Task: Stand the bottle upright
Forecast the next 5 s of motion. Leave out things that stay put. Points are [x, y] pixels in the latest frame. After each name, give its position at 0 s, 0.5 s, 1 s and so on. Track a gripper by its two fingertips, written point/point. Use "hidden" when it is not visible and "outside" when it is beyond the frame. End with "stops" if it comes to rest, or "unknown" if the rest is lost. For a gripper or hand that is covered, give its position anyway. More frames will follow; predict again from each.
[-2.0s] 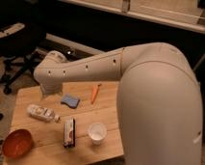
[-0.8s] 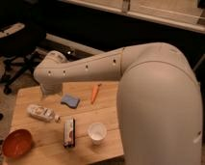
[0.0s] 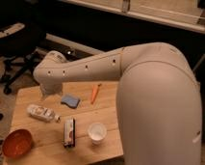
robot's right gripper: [41, 99]/[61, 93] [44, 101]/[60, 88] [49, 107]/[61, 92] [50, 113]/[62, 98] [51, 119]/[62, 104] [52, 122]/[62, 107] [52, 122]/[61, 108] [53, 121]/[61, 107] [54, 119]/[60, 109] [53, 119]/[59, 109] [52, 115]/[59, 105]

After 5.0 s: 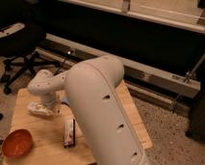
clear plastic bottle: [43, 109] [44, 108] [45, 106] [46, 105] [47, 105] [47, 105] [45, 103] [44, 103] hidden hidden hidden
robot's right gripper: [52, 115]/[59, 105] [53, 112]/[58, 102] [52, 110]/[58, 99] [50, 108]/[55, 97] [47, 106]/[53, 94] [45, 104]/[51, 92] [42, 102]/[47, 91] [40, 101]/[45, 90] [41, 100]/[45, 89] [40, 100]/[44, 90] [40, 95]/[41, 94]

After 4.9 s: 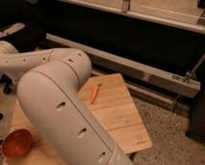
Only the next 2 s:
robot's right gripper: [40, 96]/[41, 93] [39, 100]/[43, 91] [35, 104]/[45, 85] stops

